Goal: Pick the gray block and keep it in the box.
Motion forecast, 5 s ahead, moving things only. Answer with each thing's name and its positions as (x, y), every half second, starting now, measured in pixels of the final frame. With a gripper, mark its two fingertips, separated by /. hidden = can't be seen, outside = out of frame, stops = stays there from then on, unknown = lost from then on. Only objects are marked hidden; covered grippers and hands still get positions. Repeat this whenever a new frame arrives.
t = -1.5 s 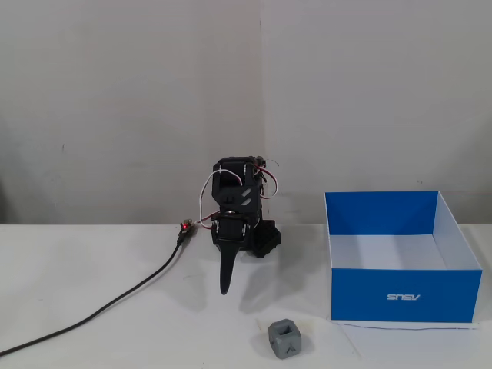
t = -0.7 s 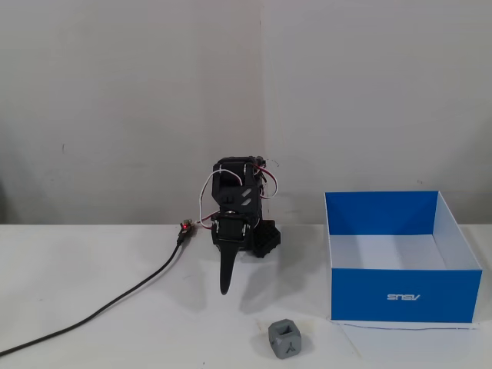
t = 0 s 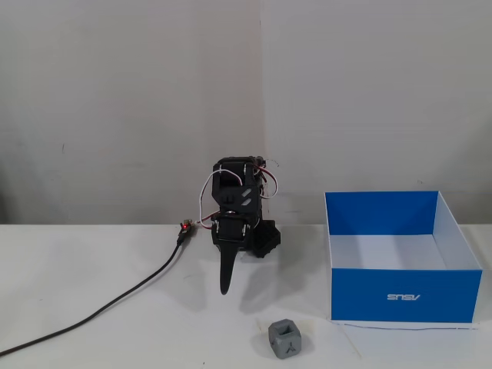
gripper: (229, 297)/(229, 297) (231, 297)/(231, 297) (231, 297)/(231, 297) (244, 288)/(244, 288) (259, 290)/(259, 290) (268, 296)/(271, 300) (275, 305)/(284, 321) (280, 316)/(292, 338) (284, 325)/(296, 346) (285, 331)/(297, 353) (282, 333)/(291, 353)

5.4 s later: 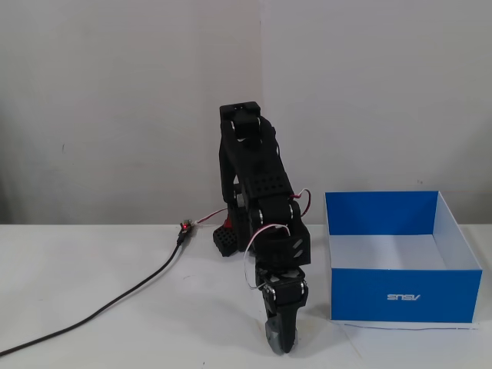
gray block: (281, 335) (281, 322) (328, 264) (361, 262) (393, 259) (417, 254) stops
gripper: (280, 334)/(286, 348) (280, 324)/(286, 337) (323, 275)/(335, 281) (382, 209)/(400, 206) (394, 223)/(413, 223) (393, 231)/(422, 231) (361, 238)/(365, 238) (276, 270)/(276, 270) (234, 292)/(234, 292) (232, 296)/(232, 296) (237, 295)/(237, 295)

